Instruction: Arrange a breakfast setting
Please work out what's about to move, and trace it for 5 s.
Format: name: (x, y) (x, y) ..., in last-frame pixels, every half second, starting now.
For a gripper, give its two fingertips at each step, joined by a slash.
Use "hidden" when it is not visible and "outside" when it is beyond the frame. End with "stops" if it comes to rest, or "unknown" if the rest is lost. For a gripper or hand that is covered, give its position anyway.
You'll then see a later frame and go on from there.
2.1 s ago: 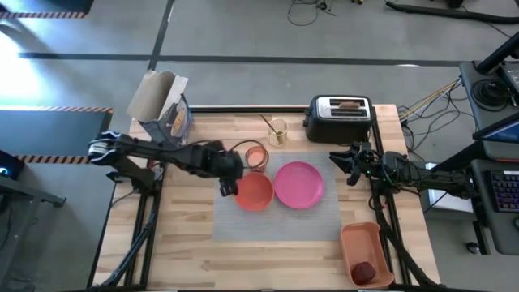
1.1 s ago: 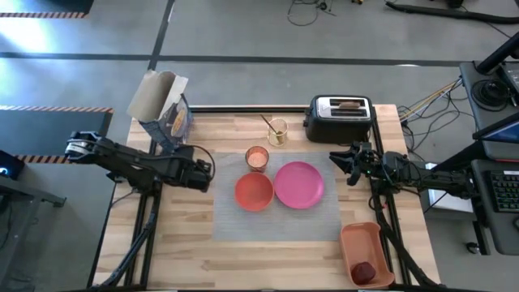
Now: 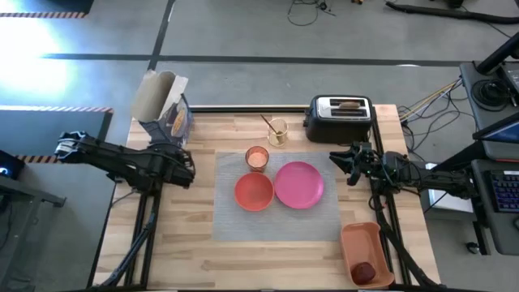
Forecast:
blue cereal box: (164, 113) (164, 113) (164, 113) (165, 112) (168, 111) (168, 110) (168, 110) (168, 110) (168, 110) (169, 110) (183, 108)
robot's left gripper: (163, 157)/(177, 155) (162, 151)/(176, 148) (161, 142)/(175, 140) (170, 137)/(184, 136) (179, 137)/(193, 137) (174, 148)/(188, 147) (171, 147)/(187, 145) (170, 140)/(185, 137) (170, 136)/(186, 133) (172, 134)/(188, 133) (180, 133)/(188, 132)

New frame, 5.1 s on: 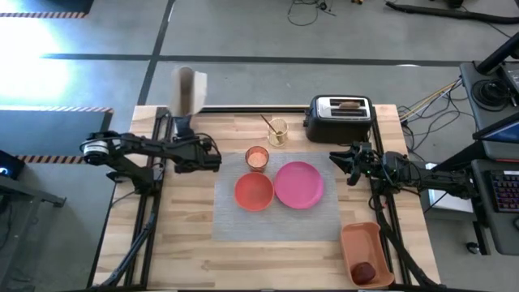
blue cereal box: (187, 107) (194, 108) (190, 109) (196, 122) (196, 144) (190, 175) (190, 200) (194, 207) (199, 208) (203, 208) (202, 214)
robot's left gripper: (183, 132)/(189, 132) (188, 133)/(190, 133) (186, 133)/(186, 133) (183, 142)/(184, 142) (176, 155)/(177, 156) (173, 183)/(174, 184) (170, 206)/(170, 207) (176, 215)/(176, 215) (184, 213)/(184, 213) (189, 206)/(190, 206) (189, 206)/(190, 206)

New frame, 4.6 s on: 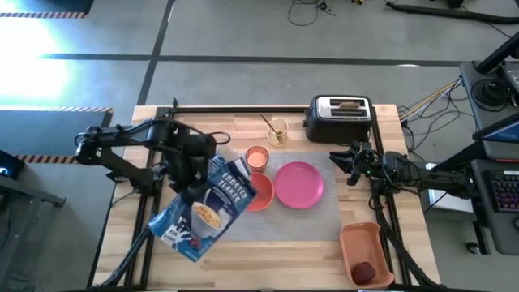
blue cereal box: (204, 208) (202, 216) (212, 215) (216, 206) (215, 208) (215, 208) (215, 209) (215, 210) (216, 208) (216, 205) (215, 200)
robot's left gripper: (190, 204)/(191, 204) (189, 208)/(189, 208) (196, 206)/(197, 206) (202, 195)/(203, 196) (202, 196)/(202, 196) (202, 195)/(203, 195) (202, 196)/(202, 196) (202, 196)/(202, 196) (202, 194)/(203, 194) (202, 192)/(203, 192) (202, 188)/(202, 188)

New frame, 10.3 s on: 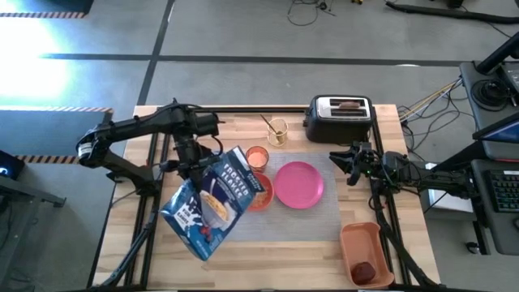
blue cereal box: (212, 203) (210, 199) (206, 191) (198, 183) (201, 164) (201, 141) (180, 122) (165, 119) stops
robot's left gripper: (197, 193)/(198, 193) (196, 191)/(197, 191) (191, 188)/(192, 188) (181, 189)/(181, 189) (184, 179)/(184, 180) (185, 163)/(186, 163) (176, 146)/(177, 147) (169, 143)/(170, 143) stops

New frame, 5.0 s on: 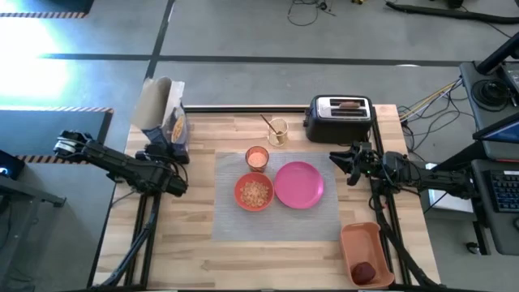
robot's left gripper: (168, 143)/(173, 143) (168, 145)/(179, 144) (172, 152)/(183, 152) (197, 172)/(206, 179) (221, 185)/(224, 198) (226, 199)/(227, 213) (222, 179)/(226, 189) (220, 169)/(223, 177) (216, 157)/(220, 165) stops
robot's right gripper: (330, 157)/(330, 155) (330, 157)/(330, 155) (330, 157)/(330, 155) (330, 157)/(330, 155) (330, 157)/(330, 155) (330, 157)/(330, 155) (335, 150)/(335, 147) (342, 138)/(342, 135) (352, 129)/(356, 127) (347, 122)/(355, 113) (355, 117)/(362, 108)

